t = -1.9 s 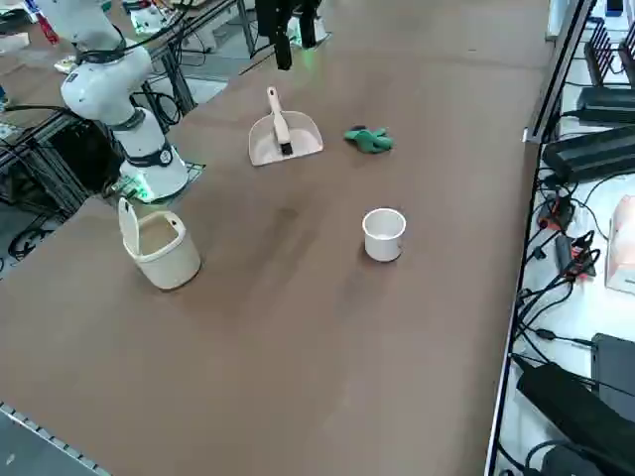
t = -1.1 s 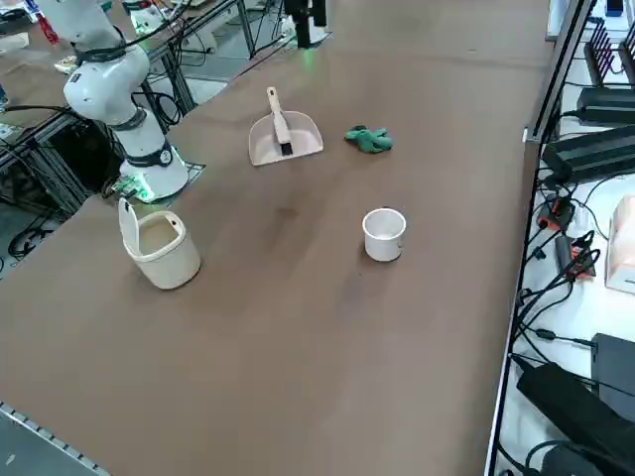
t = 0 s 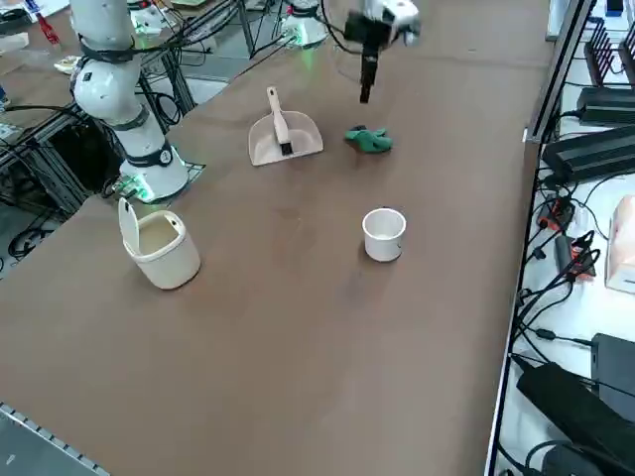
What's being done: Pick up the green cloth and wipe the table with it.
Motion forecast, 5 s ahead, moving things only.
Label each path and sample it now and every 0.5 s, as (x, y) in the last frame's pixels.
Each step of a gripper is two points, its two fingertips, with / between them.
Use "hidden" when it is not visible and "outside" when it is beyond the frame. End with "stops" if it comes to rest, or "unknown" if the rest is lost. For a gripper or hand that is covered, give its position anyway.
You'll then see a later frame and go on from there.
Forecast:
green cloth: (369, 140) (369, 140) (370, 140) (370, 140) (371, 138) (349, 157) (318, 183) (288, 209) stops
gripper: (363, 101)/(364, 83) (369, 132)/(369, 114) (363, 143)/(363, 125) (364, 145)/(365, 133) (366, 139)/(367, 138) (349, 137)/(350, 135) (313, 150)/(313, 148) (276, 193)/(277, 191) (278, 201)/(278, 199) (300, 180)/(300, 179) (310, 171)/(311, 169)

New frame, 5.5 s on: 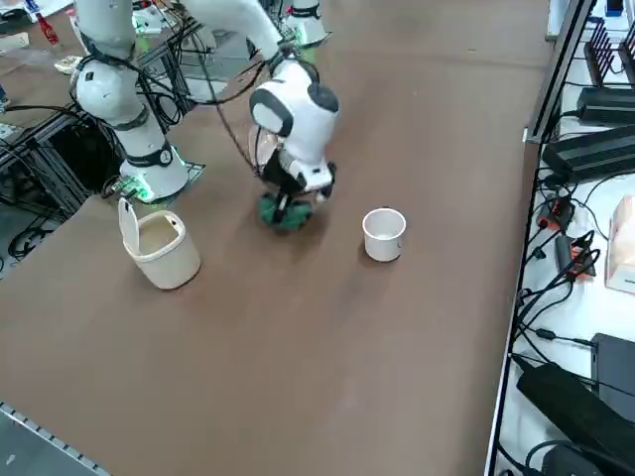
green cloth: (285, 212) (266, 240) (277, 221) (288, 203) (295, 202) (299, 218) (330, 185) (358, 156) (371, 141) (376, 139) (378, 140)
gripper: (276, 218)/(277, 216) (257, 246)/(257, 244) (283, 211)/(284, 209) (300, 182)/(301, 180) (292, 206)/(292, 204) (299, 215)/(300, 213) (328, 175)/(329, 173) (353, 137)/(354, 135) (368, 122)/(369, 121) (370, 128)/(371, 127) (367, 133)/(373, 123)

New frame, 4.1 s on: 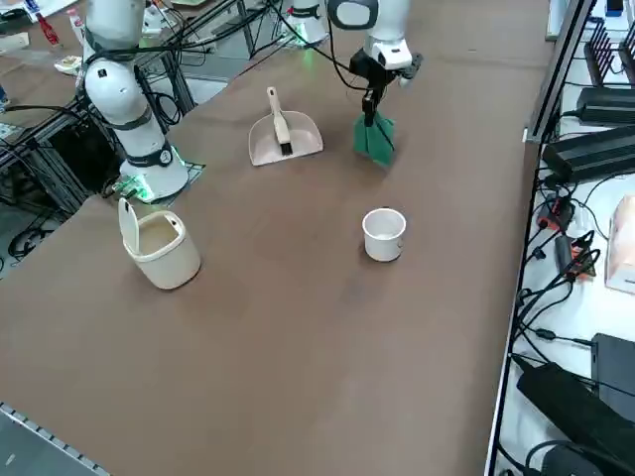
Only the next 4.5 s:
gripper: (369, 123)/(370, 122) (370, 129)/(371, 127) (367, 132)/(374, 119) (371, 105)/(381, 89) (365, 84)/(376, 65) (347, 65)/(363, 44) (341, 70)/(359, 49) (326, 66)/(345, 43) (314, 64)/(333, 40) (307, 61)/(328, 37)

